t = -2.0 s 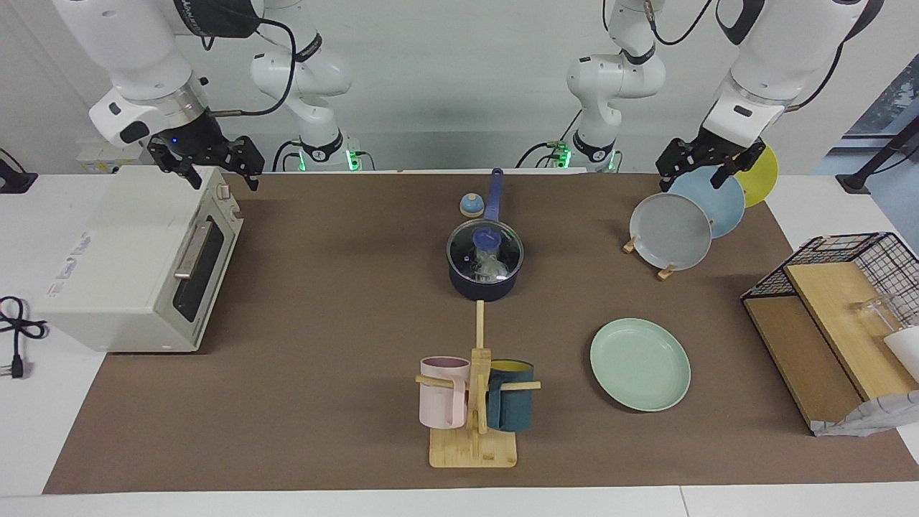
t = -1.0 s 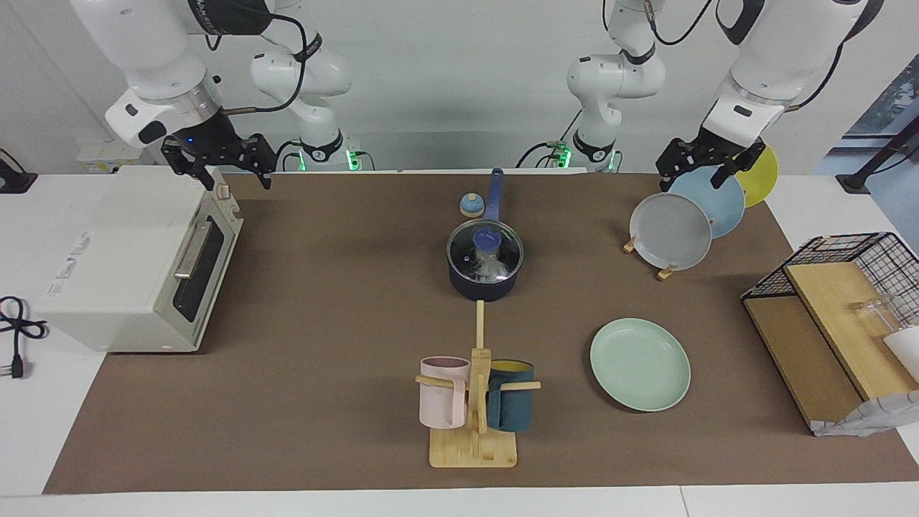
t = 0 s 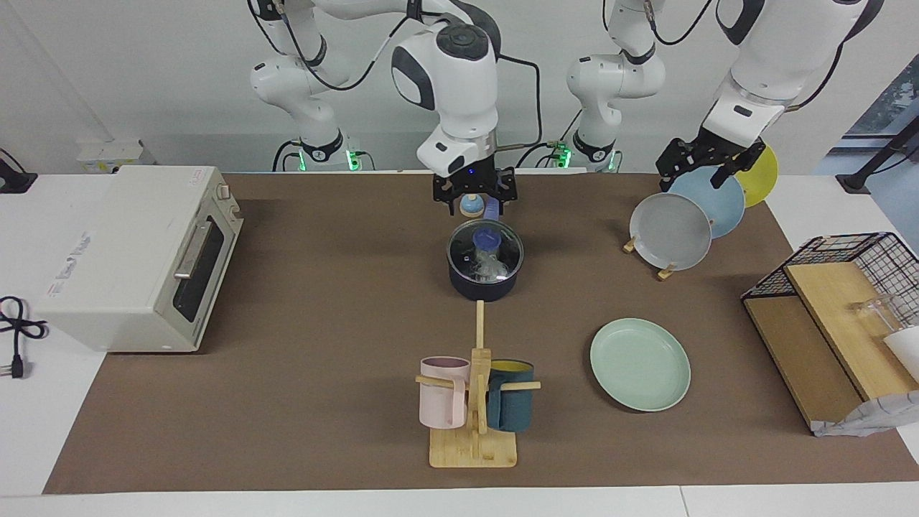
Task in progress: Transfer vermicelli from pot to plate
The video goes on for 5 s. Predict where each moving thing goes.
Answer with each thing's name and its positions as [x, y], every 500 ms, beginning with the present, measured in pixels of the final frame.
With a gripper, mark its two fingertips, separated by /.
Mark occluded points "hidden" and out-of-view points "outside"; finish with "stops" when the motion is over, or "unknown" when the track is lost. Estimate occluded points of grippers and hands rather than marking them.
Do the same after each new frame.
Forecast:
glass lid with blue knob: [485, 250] [485, 250] [485, 250] [485, 250] [473, 253] [427, 268] [342, 295] [309, 300] stops
robot's left gripper: [668, 188]/[715, 184] [668, 188]/[715, 184] [668, 188]/[715, 184] [668, 188]/[715, 184] [668, 188]/[715, 184] [668, 188]/[715, 184] [668, 188]/[715, 184] [668, 188]/[715, 184] [657, 188]/[705, 185] [537, 220]/[582, 223] [473, 250]/[512, 252]
robot's right gripper: [454, 213]/[499, 212] [465, 236]/[506, 236] [467, 240]/[507, 239] [472, 242]/[501, 241] [471, 242]/[499, 241] [409, 261]/[439, 259] [318, 288]/[349, 283] [288, 298]/[316, 293] [281, 293]/[318, 286] [252, 262]/[299, 255] [224, 197]/[277, 193]

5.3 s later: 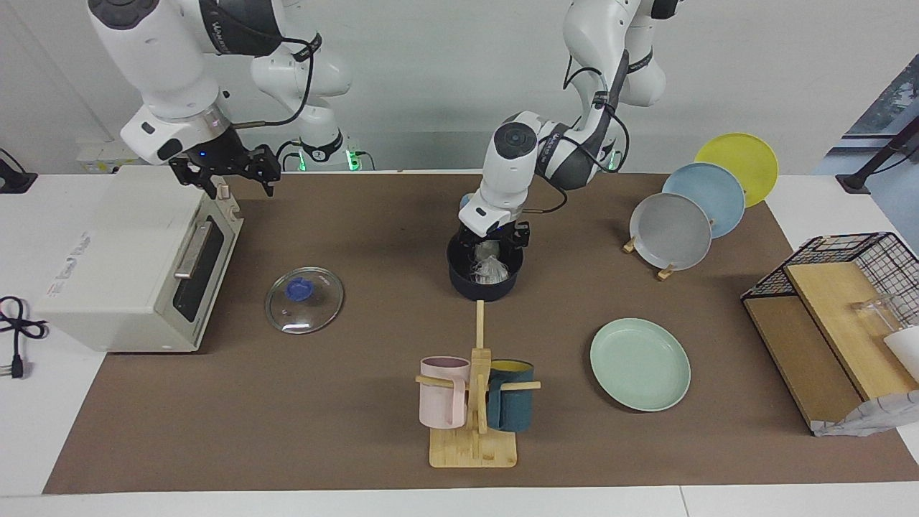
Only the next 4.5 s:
white vermicelli bundle: [488, 261] [488, 264] [487, 265] [501, 258] [594, 257] [622, 314] [640, 353] stops
robot's left gripper: [471, 254]/[508, 255] [466, 263]/[502, 263] [478, 268]/[490, 268] [494, 249]/[502, 249] [596, 246]/[605, 246] [650, 315]/[659, 315] [641, 345]/[649, 345] [633, 341]/[665, 344] [661, 284]/[708, 286] [675, 208]/[725, 209]

